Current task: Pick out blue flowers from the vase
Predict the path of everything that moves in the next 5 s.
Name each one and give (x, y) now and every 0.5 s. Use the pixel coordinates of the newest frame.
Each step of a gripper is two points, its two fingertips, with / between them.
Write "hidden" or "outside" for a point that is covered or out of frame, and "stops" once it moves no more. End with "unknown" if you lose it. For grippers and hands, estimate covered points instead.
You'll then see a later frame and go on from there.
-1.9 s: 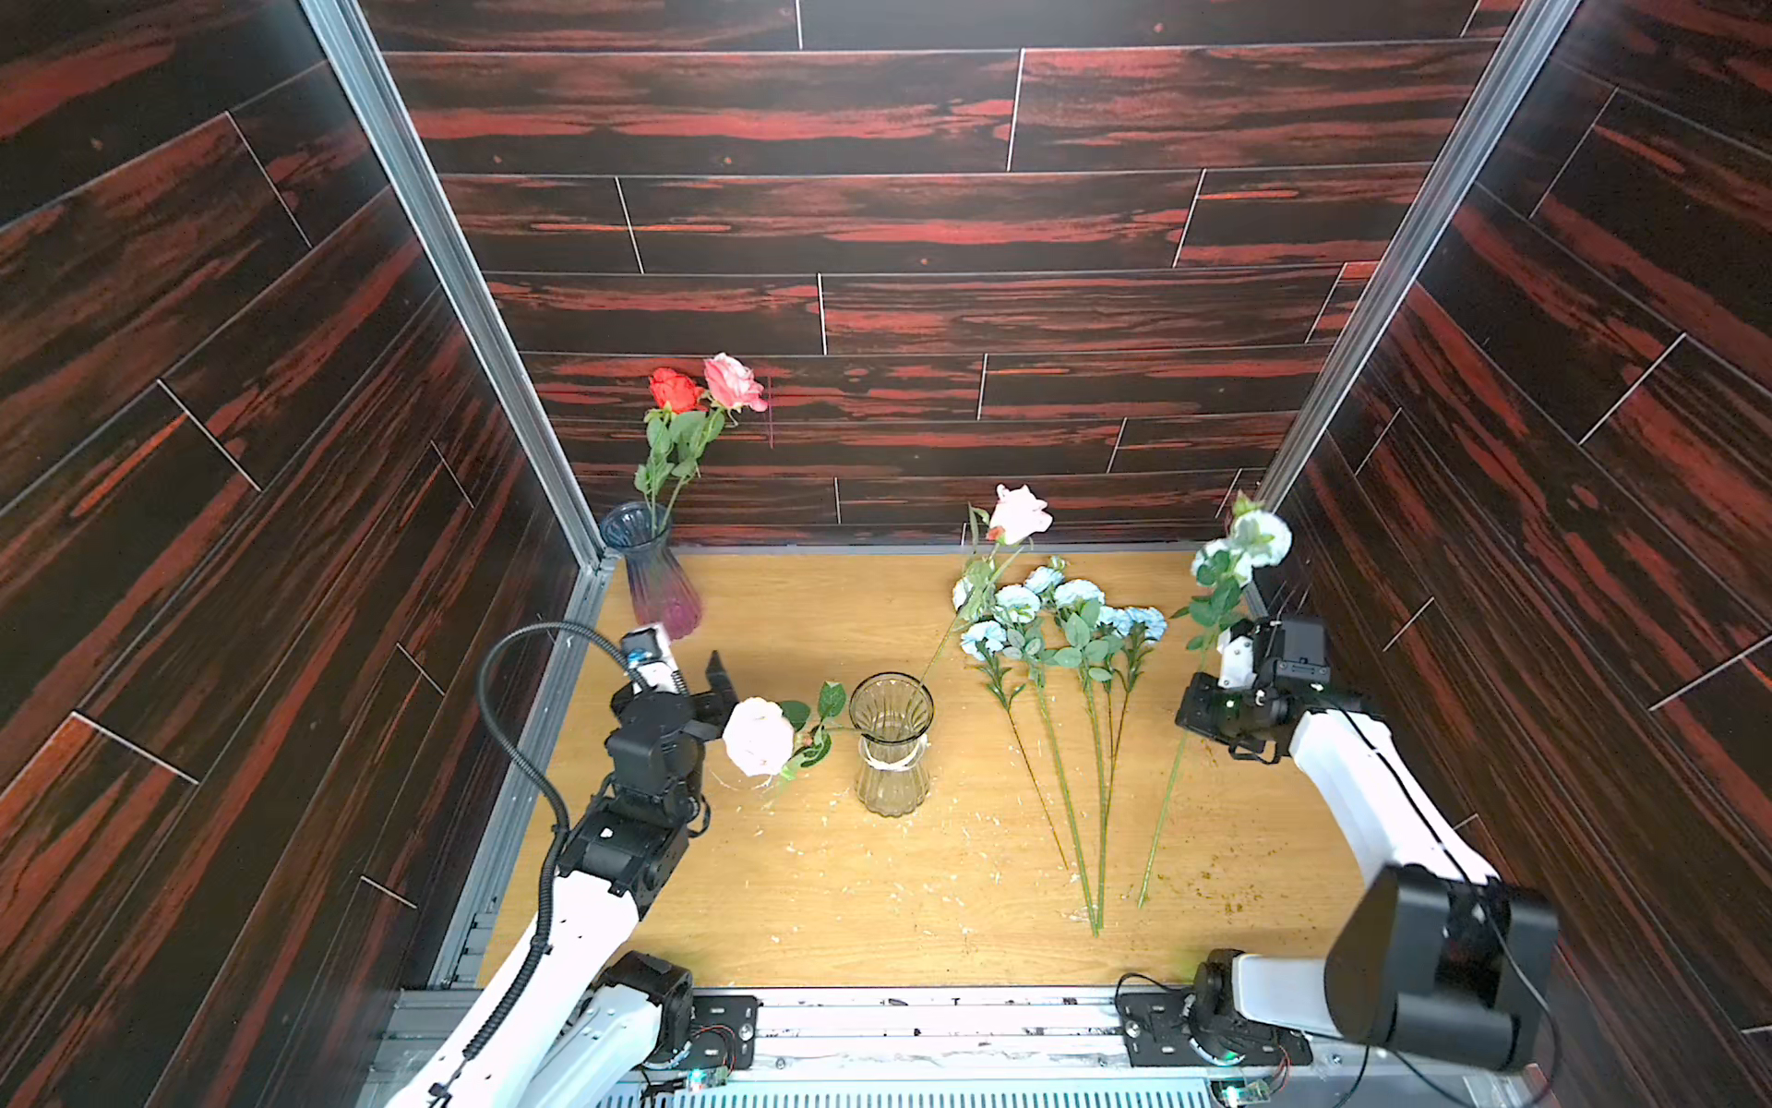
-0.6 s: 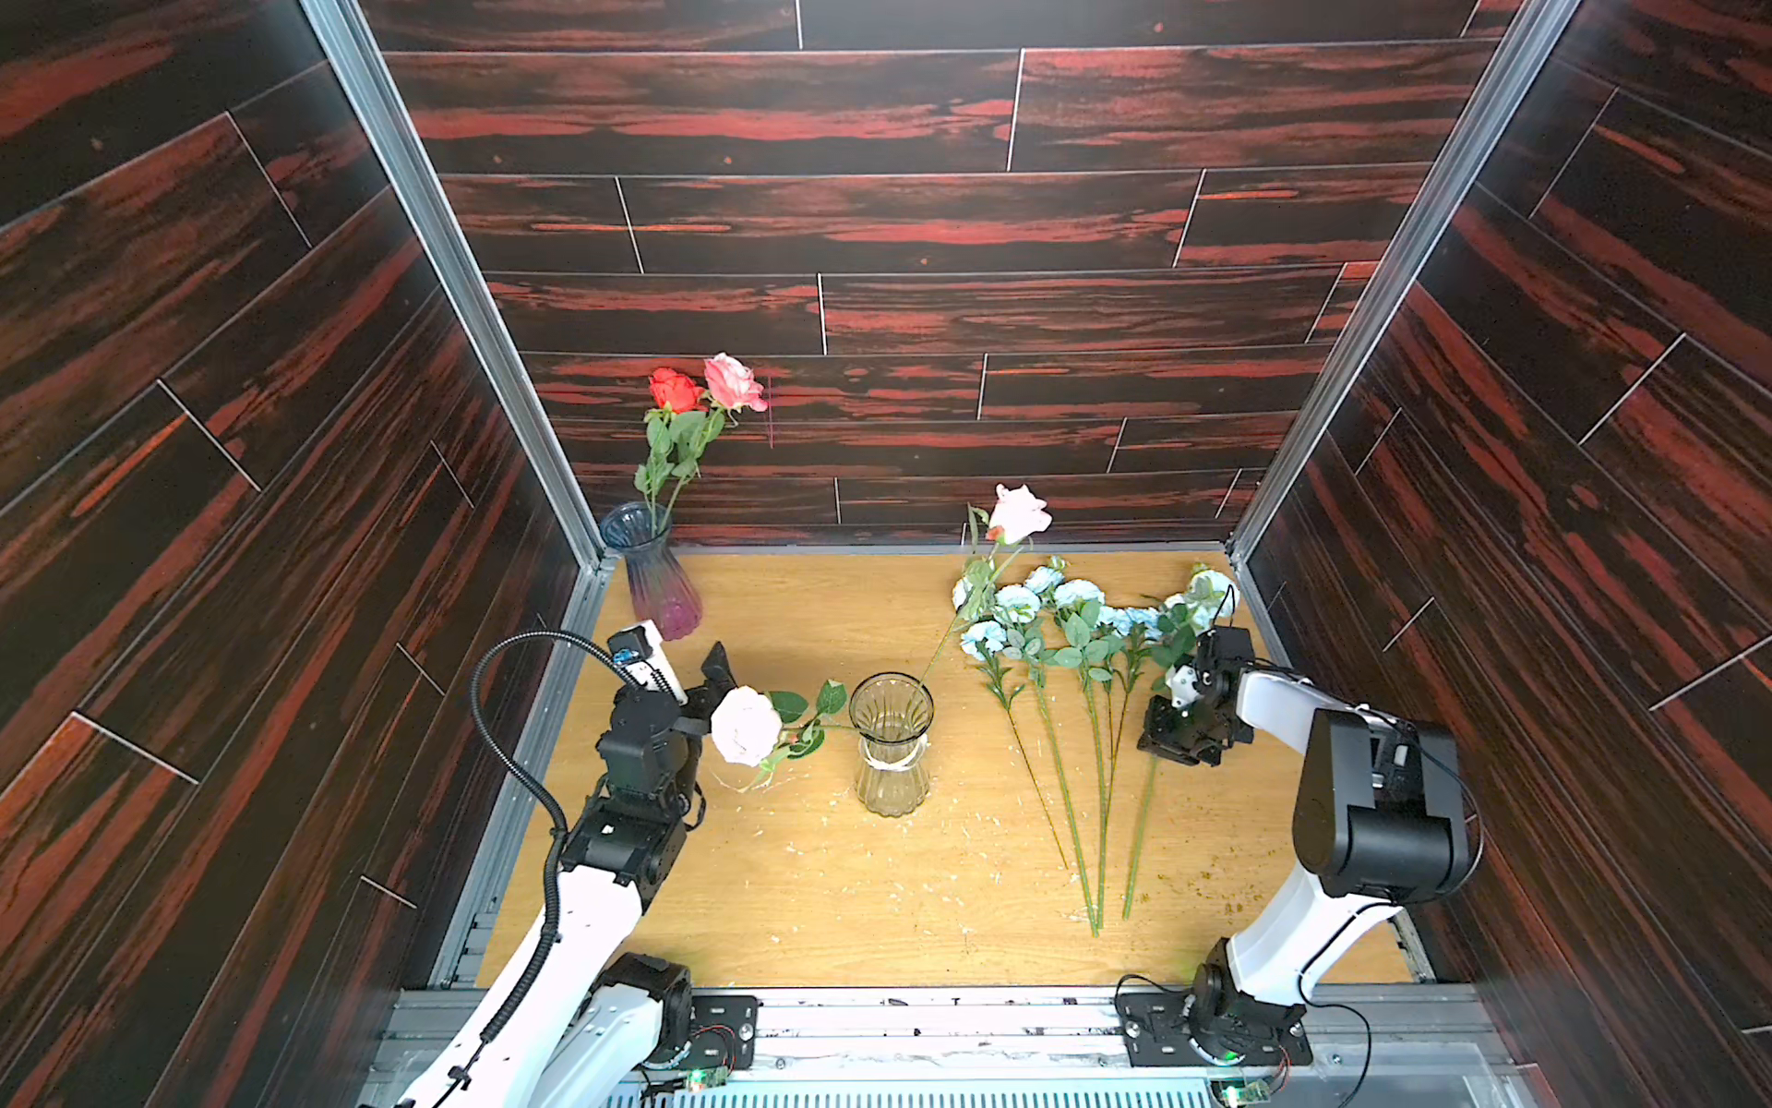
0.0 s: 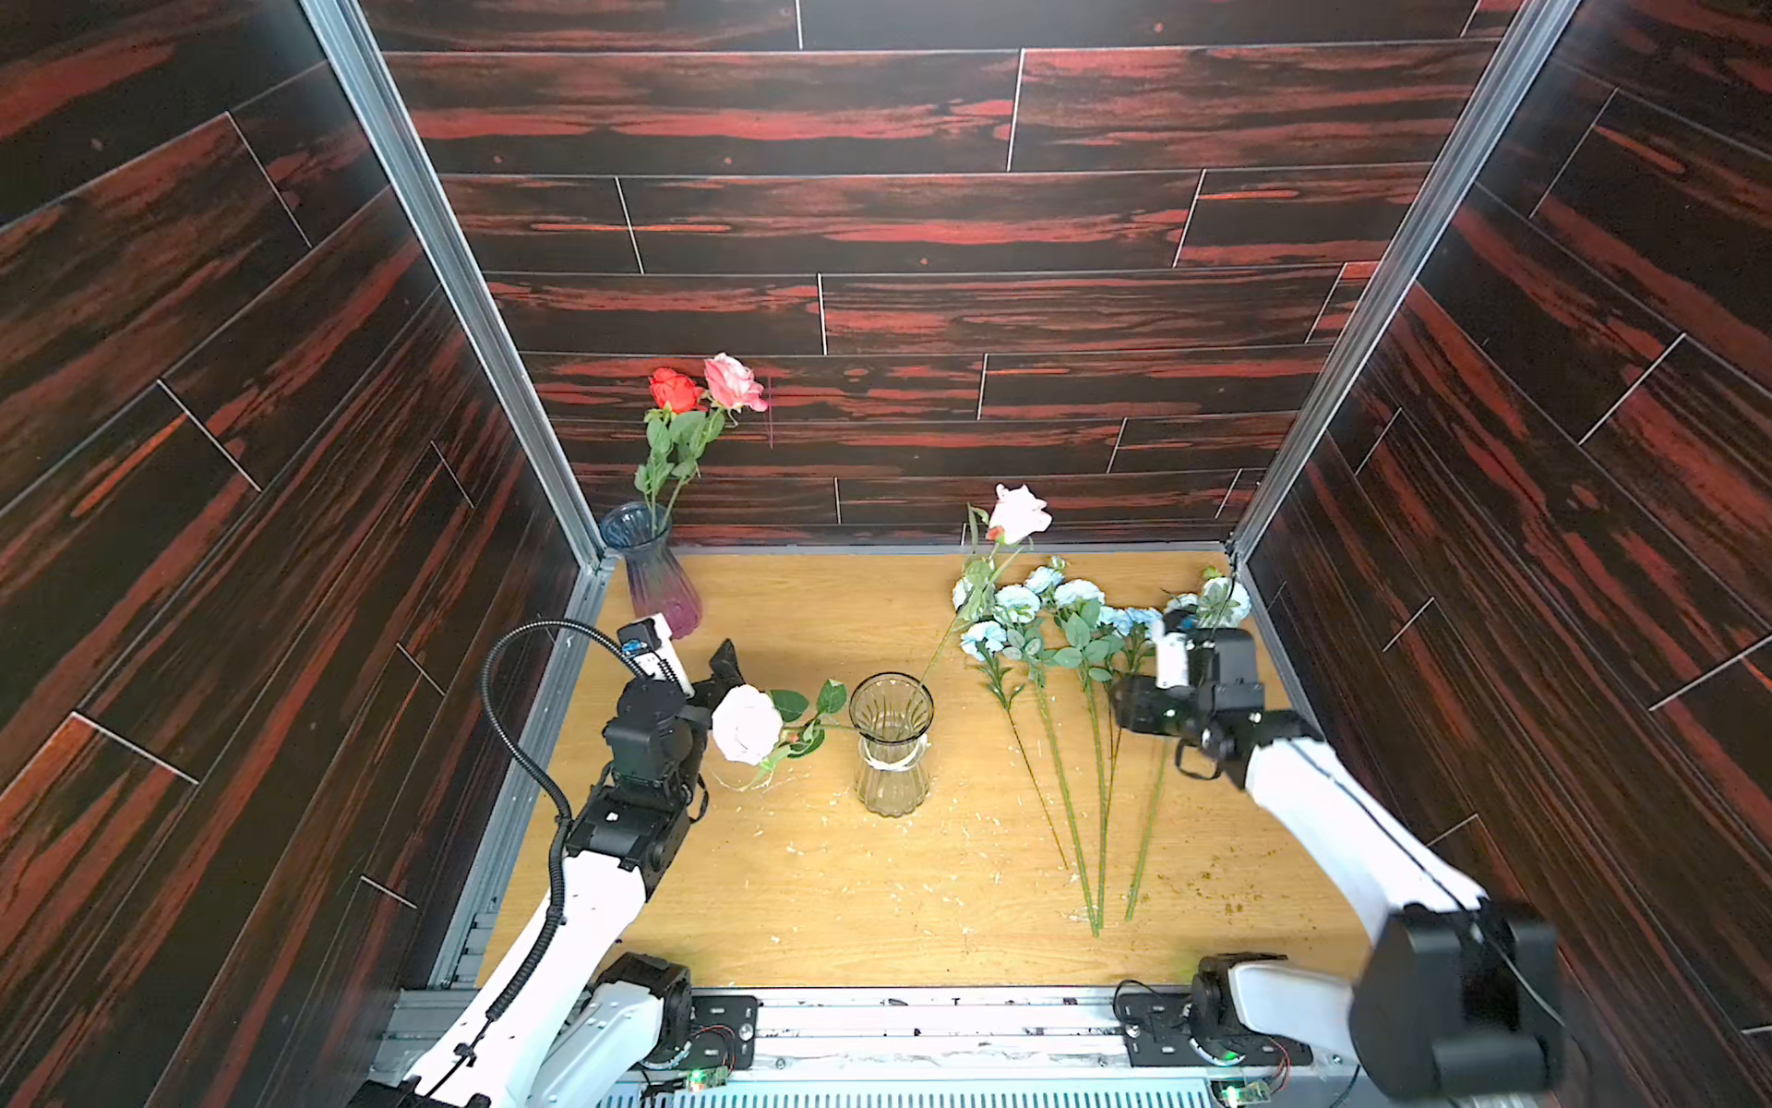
clear glass vase: (891, 742) (891, 742) (891, 742) (891, 742) (891, 742) (891, 742) (891, 742) (894, 732) (899, 715) (831, 643) (782, 595)
white rose: (778, 729) (778, 729) (778, 729) (778, 729) (778, 729) (785, 733) (792, 738) (818, 729) (856, 710) (839, 622) (784, 550)
long-stemmed pale pink rose: (983, 584) (983, 584) (983, 584) (983, 584) (983, 584) (983, 584) (983, 584) (985, 574) (988, 557) (893, 481) (805, 424)
robot's left gripper: (672, 659)/(729, 644) (701, 690)/(755, 676) (731, 685)/(782, 674) (743, 684)/(796, 673) (791, 689)/(837, 682) (828, 679)/(868, 678) (863, 693)/(885, 696) (872, 693)/(878, 694) (875, 677)/(882, 678) (807, 593)/(814, 592) (739, 544)/(744, 541)
robot's right gripper: (1111, 693)/(1151, 698) (1054, 674)/(1095, 673) (1014, 696)/(1072, 680) (1008, 670)/(1070, 661) (1023, 687)/(1085, 681) (1018, 684)/(1079, 678) stops

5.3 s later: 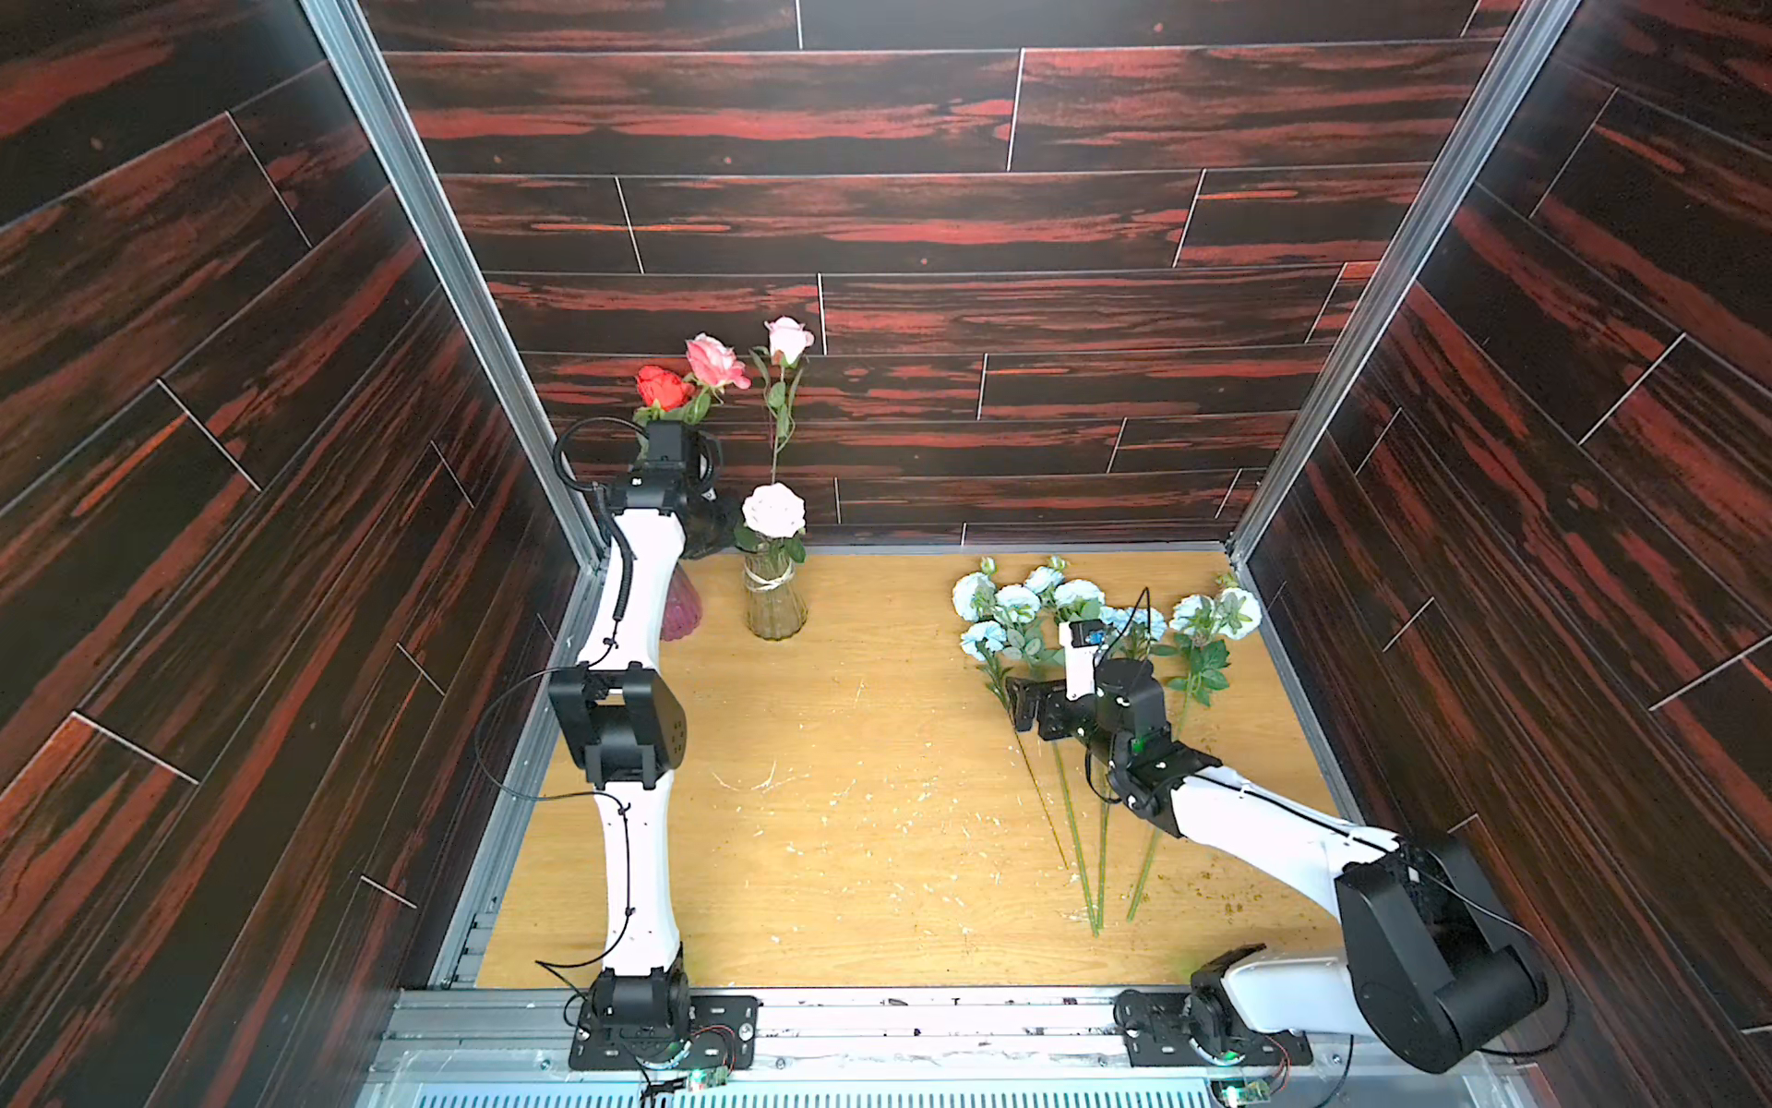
robot's left gripper: (731, 535)/(737, 532) (716, 538)/(721, 536) (706, 547)/(721, 541) (685, 547)/(722, 535) (637, 555)/(684, 541) (670, 673)/(732, 656) (653, 734)/(716, 722) (618, 714)/(682, 692) (647, 705)/(713, 692) stops
robot's right gripper: (1008, 681)/(1068, 673) (1008, 683)/(1068, 675) (1007, 684)/(1068, 675) (1007, 684)/(1068, 675) (1010, 682)/(1071, 674) (1055, 673)/(1123, 675) (1163, 683)/(1241, 705) (1183, 696)/(1254, 720) (1163, 683)/(1234, 700) stops

